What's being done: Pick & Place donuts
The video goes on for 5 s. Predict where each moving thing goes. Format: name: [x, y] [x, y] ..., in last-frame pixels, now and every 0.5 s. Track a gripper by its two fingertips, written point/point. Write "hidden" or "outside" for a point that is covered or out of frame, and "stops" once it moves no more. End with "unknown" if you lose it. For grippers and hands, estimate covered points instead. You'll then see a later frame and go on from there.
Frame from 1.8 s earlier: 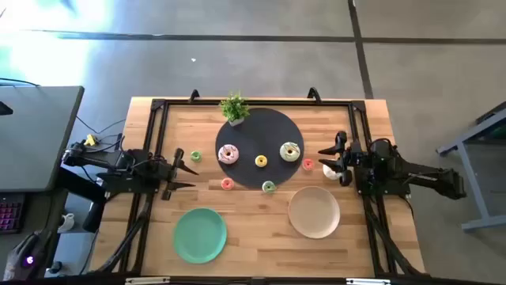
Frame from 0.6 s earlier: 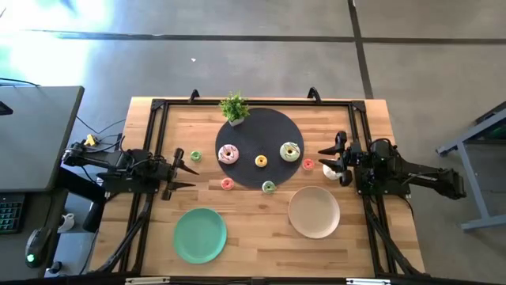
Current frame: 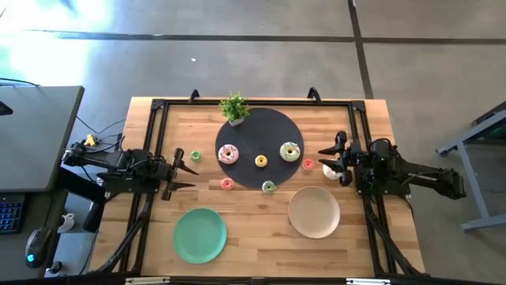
robot's left gripper: [198, 175]/[195, 186] [198, 175]/[195, 185] [198, 175]/[195, 185] [198, 175]/[195, 185] [198, 175]/[195, 185] [198, 175]/[195, 185] [198, 172]/[196, 182] [198, 167]/[196, 177] [195, 162]/[194, 172] stops
robot's right gripper: [319, 160]/[318, 153] [319, 160]/[318, 153] [319, 160]/[318, 153] [319, 160]/[318, 153] [319, 160]/[318, 153] [319, 160]/[318, 153] [319, 160]/[318, 153] [323, 140]/[324, 134] [319, 144]/[321, 137] [324, 162]/[327, 157] [332, 172]/[335, 167]

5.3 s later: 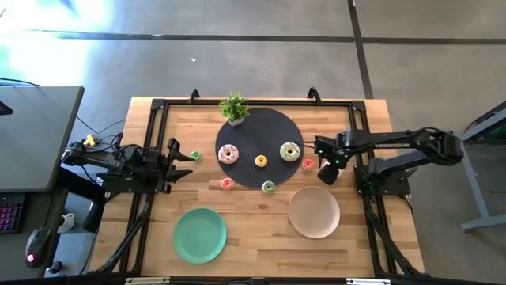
large white donut: [333, 169] [327, 169] [321, 169] [314, 184] [314, 203] [312, 202] [308, 204] stops
robot's left gripper: [194, 161]/[192, 171] [195, 162]/[193, 172] [195, 161]/[193, 171] [195, 160]/[194, 170] [195, 160]/[194, 170] [195, 160]/[194, 170] [195, 160]/[194, 170] [195, 155]/[194, 165] [194, 148]/[195, 156] [196, 141]/[198, 151] [206, 146]/[210, 155]
robot's right gripper: [330, 173]/[333, 169] [329, 173]/[334, 168] [329, 170]/[329, 169] [312, 195]/[312, 194] [316, 207]/[317, 205] [317, 212]/[317, 204] [309, 214]/[310, 206] [285, 171]/[286, 163] [288, 161]/[289, 156] stops

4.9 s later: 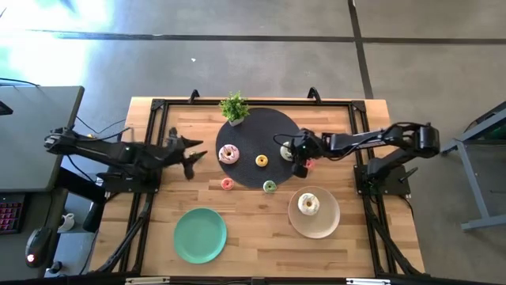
large pale green donut: [290, 151] [290, 149] [294, 155] [306, 177] [319, 198] [323, 207] stops
large pink donut: [229, 154] [230, 154] [231, 154] [231, 154] [231, 154] [231, 154] [231, 154] [231, 154] [233, 154] [242, 159] [254, 173]
robot's left gripper: [204, 143]/[208, 152] [210, 151]/[214, 159] [210, 151]/[215, 159] [210, 151]/[215, 159] [210, 151]/[215, 158] [210, 151]/[215, 159] [219, 159]/[223, 167] [230, 156]/[233, 164] [229, 156]/[231, 162] [246, 165]/[246, 166] [263, 188]/[263, 188]
robot's right gripper: [289, 158]/[290, 153] [291, 156]/[291, 153] [293, 160]/[294, 160] [320, 192]/[320, 192] [325, 207]/[325, 207] [324, 216]/[325, 211] [305, 201]/[306, 193] [298, 183]/[299, 176] [298, 183]/[298, 175] [292, 183]/[291, 177] [283, 186]/[281, 180]

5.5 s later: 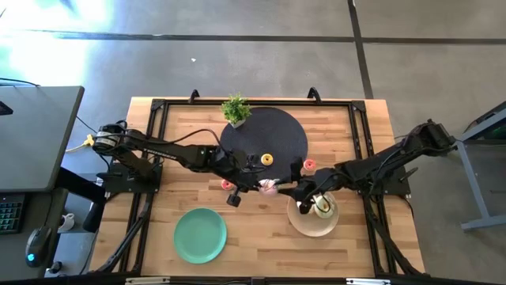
large pink donut: [267, 188] [267, 188] [270, 186] [272, 186] [273, 185] [273, 185] [283, 193] [295, 202] [305, 210] [308, 216] [312, 222]
robot's left gripper: [262, 188]/[262, 189] [262, 188]/[262, 189] [264, 188]/[264, 188] [266, 188]/[265, 189] [268, 187]/[267, 188] [268, 185]/[267, 190] [266, 185]/[263, 192] [265, 185]/[262, 192] [265, 183]/[263, 190] [265, 179]/[264, 186] [265, 178]/[264, 186]
robot's right gripper: [277, 191]/[275, 185] [276, 192]/[275, 185] [278, 193]/[277, 186] [278, 195]/[277, 188] [278, 191]/[278, 188] [279, 190]/[279, 188] [283, 190]/[283, 190] [301, 204]/[301, 204] [316, 214]/[315, 214] [315, 215]/[313, 213] [319, 222]/[315, 215]

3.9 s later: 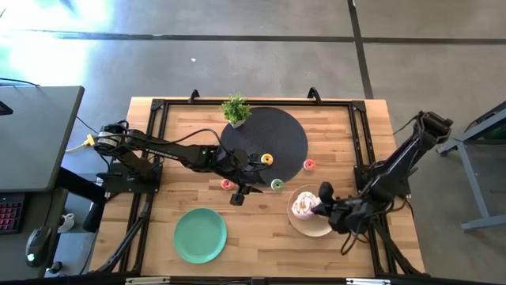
large pink donut: [304, 208] [307, 214] [311, 220] [313, 222] [312, 219] stops
robot's left gripper: [264, 185]/[262, 192] [265, 179]/[264, 186] [265, 178]/[264, 186] [264, 176]/[264, 183] [252, 172]/[252, 179] [221, 158]/[221, 166] [208, 160]/[209, 166] [197, 156]/[201, 161] [197, 159]/[201, 163] [196, 158]/[198, 160] [205, 167]/[205, 167]
robot's right gripper: [313, 212]/[313, 212] [314, 213]/[313, 213] [317, 220]/[314, 214] [312, 210]/[310, 203] [292, 186]/[292, 178] [285, 167]/[286, 162] [293, 164]/[294, 158] [271, 168]/[273, 159] [269, 171]/[271, 163] [265, 169]/[267, 160] [261, 161]/[263, 152]

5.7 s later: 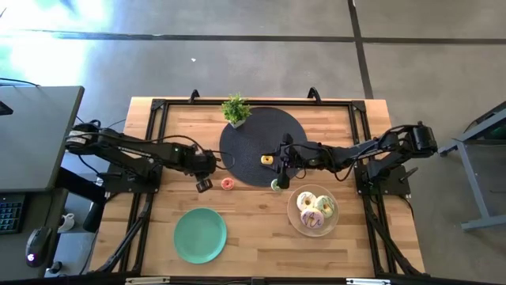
robot's left gripper: [207, 169]/[208, 172] [203, 165]/[206, 170] [207, 172]/[208, 172] [196, 224]/[196, 224] [197, 236]/[197, 236] [202, 232]/[202, 232] [202, 223]/[202, 226] [205, 207]/[205, 210] [229, 182]/[229, 186] [230, 187]/[230, 191] [231, 184]/[231, 190]

